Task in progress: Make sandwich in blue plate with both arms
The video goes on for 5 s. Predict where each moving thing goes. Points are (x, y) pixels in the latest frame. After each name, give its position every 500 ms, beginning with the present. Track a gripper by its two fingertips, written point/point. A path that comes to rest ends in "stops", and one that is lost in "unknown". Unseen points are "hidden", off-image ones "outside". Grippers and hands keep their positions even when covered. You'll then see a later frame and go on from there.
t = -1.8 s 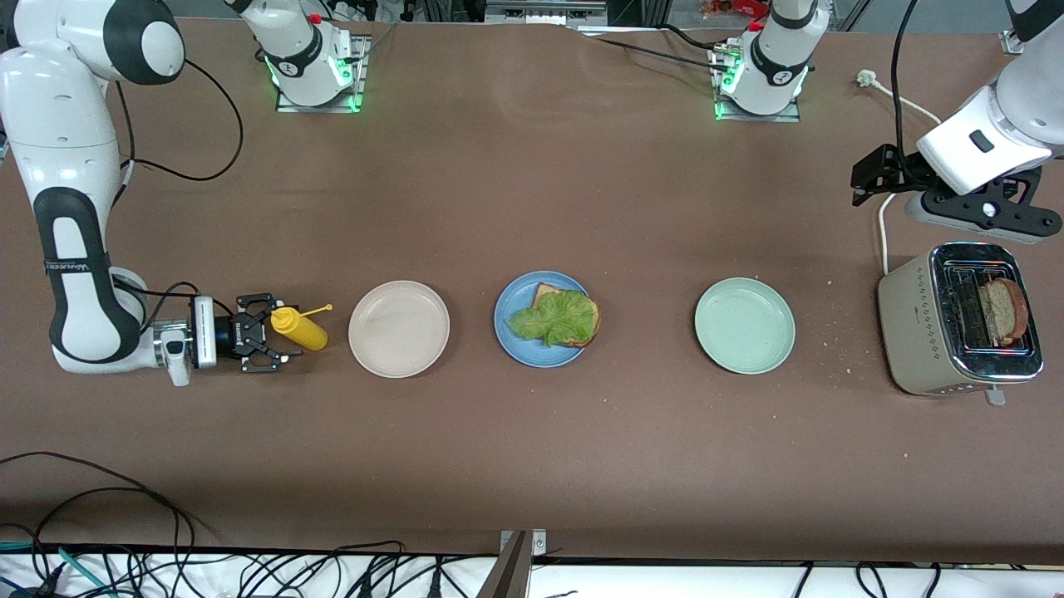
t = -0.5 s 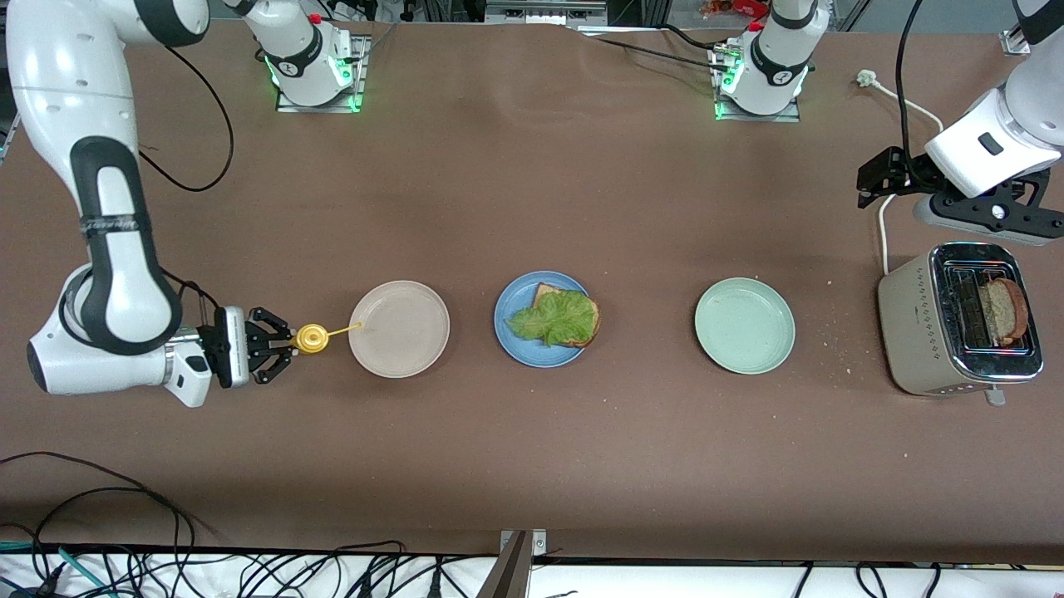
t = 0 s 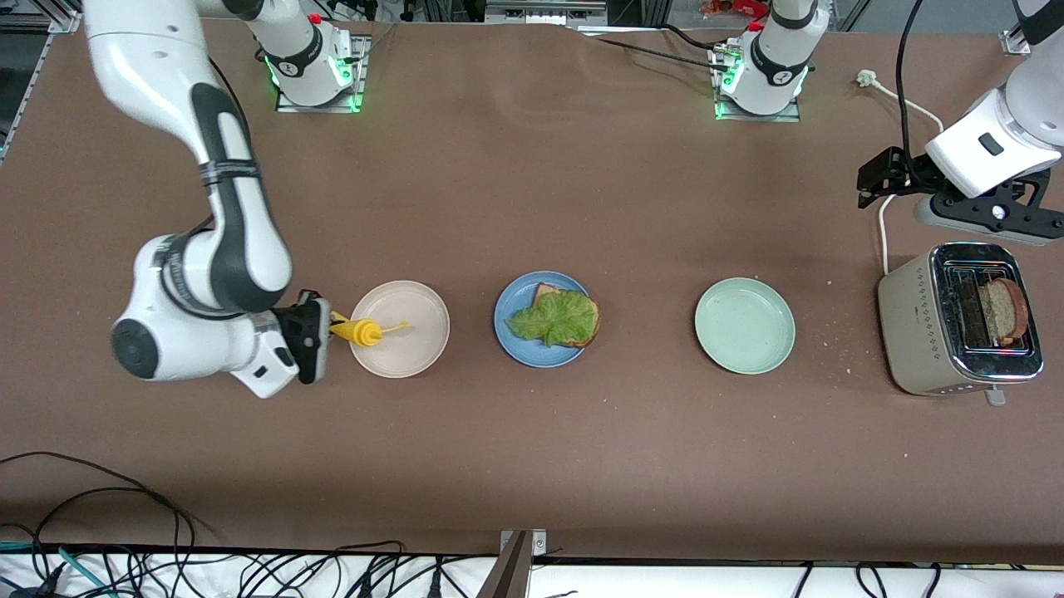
yellow mustard bottle: (351, 331) (383, 310) (415, 289) (444, 275) (452, 287) (453, 295) (446, 301) (428, 308) (388, 318) (349, 328) (319, 329)
robot's left gripper: (864, 201)/(933, 215) (864, 201)/(933, 215) (863, 201)/(933, 215) (863, 201)/(933, 215) (863, 201)/(933, 215) (863, 201)/(933, 215) (864, 202)/(933, 216) (915, 236)/(980, 240) (978, 284)/(1042, 289) (988, 307)/(1046, 310) (991, 310)/(1021, 313)
robot's right gripper: (337, 329)/(337, 324) (388, 305)/(390, 300) (421, 278)/(423, 273) (432, 274)/(433, 270) (436, 290)/(438, 286) (437, 292)/(438, 288) (432, 298)/(433, 294) (405, 303)/(407, 298) (371, 311)/(372, 306) (331, 329)/(332, 324) (318, 333)/(317, 328)

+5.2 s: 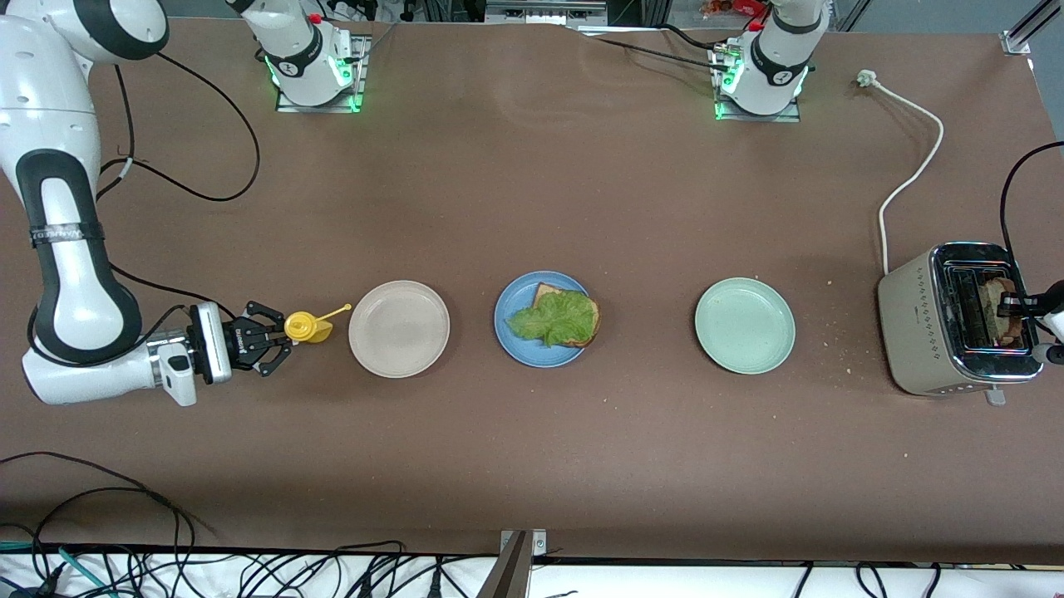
toasted bread slice: (1003, 311) (1012, 307) (982, 295) (829, 274) (676, 253) (625, 265) (583, 281) (541, 297) stops
robot's left gripper: (1002, 310)/(1015, 312) (1030, 308)/(1038, 309) (1039, 286)/(1046, 287) (903, 269)/(908, 273) (690, 253)/(693, 256) (564, 273)/(566, 276) (548, 292)/(551, 294) (565, 307)/(584, 325) (631, 316)/(660, 348) (726, 272)/(774, 306) (810, 224)/(873, 248)
robot's right gripper: (311, 331)/(310, 326) (324, 330)/(323, 326) (319, 335)/(318, 330) (306, 358)/(298, 324) (276, 360)/(264, 318) (204, 364)/(199, 313) (143, 335)/(171, 284) (157, 297)/(207, 266) (135, 253)/(197, 235) (93, 216)/(157, 204) (79, 208)/(145, 197)

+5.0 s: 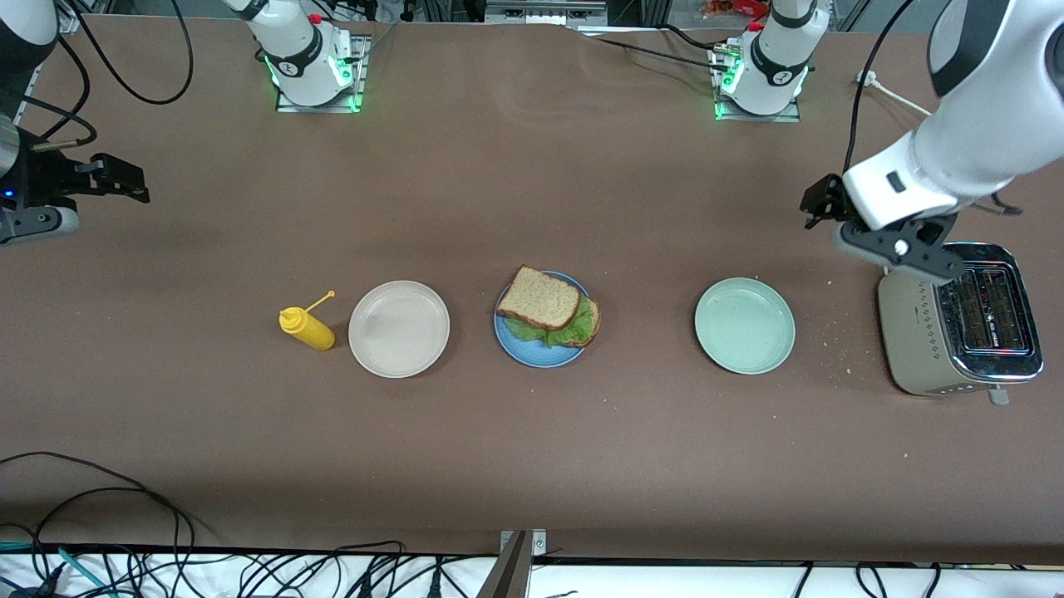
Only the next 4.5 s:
robot's left gripper: (811, 224)/(874, 247) (821, 200)/(889, 214) (834, 204)/(901, 216) stops
robot's right gripper: (78, 208)/(145, 196) (63, 213)/(131, 199) (64, 206)/(132, 198) (84, 196)/(151, 192) (84, 203)/(152, 196) (73, 207)/(140, 200) (67, 206)/(135, 199) (61, 204)/(129, 198) (50, 202)/(119, 198) unknown

